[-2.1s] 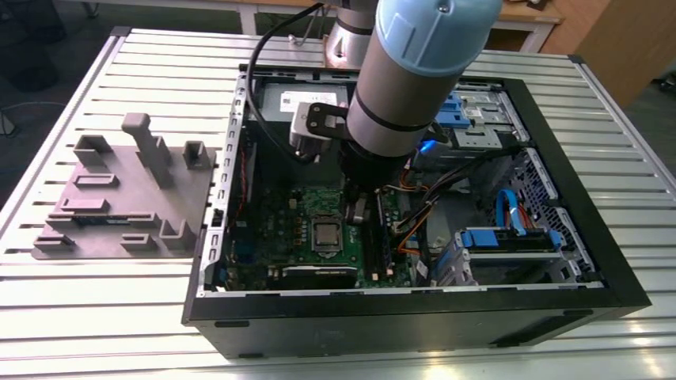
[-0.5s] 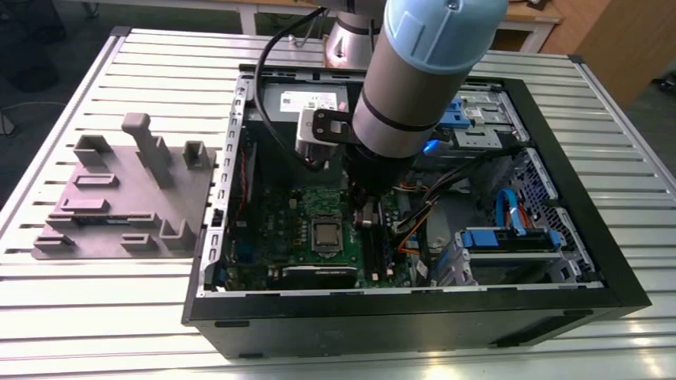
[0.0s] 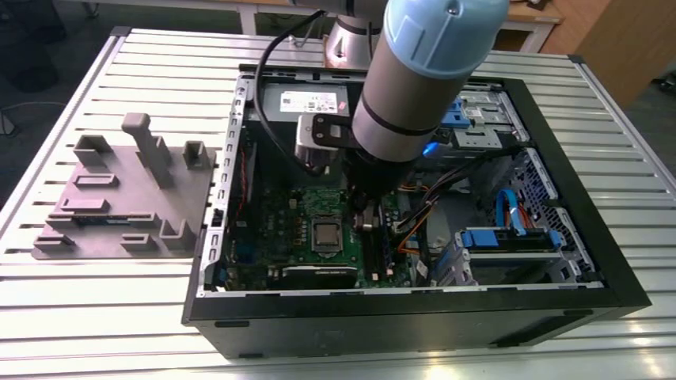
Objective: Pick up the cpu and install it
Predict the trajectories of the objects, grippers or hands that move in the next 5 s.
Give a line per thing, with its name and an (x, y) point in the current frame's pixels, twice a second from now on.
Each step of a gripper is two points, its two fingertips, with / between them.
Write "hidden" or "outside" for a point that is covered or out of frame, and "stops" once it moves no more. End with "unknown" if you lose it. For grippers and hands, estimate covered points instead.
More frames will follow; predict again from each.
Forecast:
gripper: (351, 218)/(351, 218) (350, 222)/(350, 222) (350, 226)/(350, 226) (350, 232)/(350, 232) (349, 236)/(349, 236) (348, 239)/(348, 239) (346, 240)/(346, 240) stops

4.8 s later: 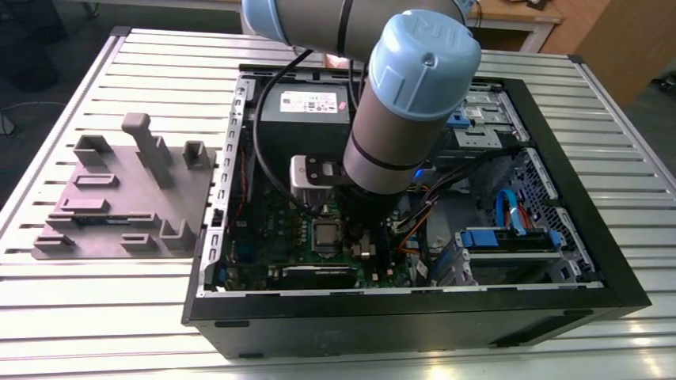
gripper: (345, 245)/(345, 245) (346, 245)/(346, 246) (346, 246)/(346, 246) (349, 246)/(349, 246) (350, 245)/(350, 246) (352, 245)/(352, 246) (355, 247)/(355, 247) (355, 247)/(355, 247) (353, 245)/(353, 245) (353, 241)/(353, 241) (354, 235)/(354, 235)

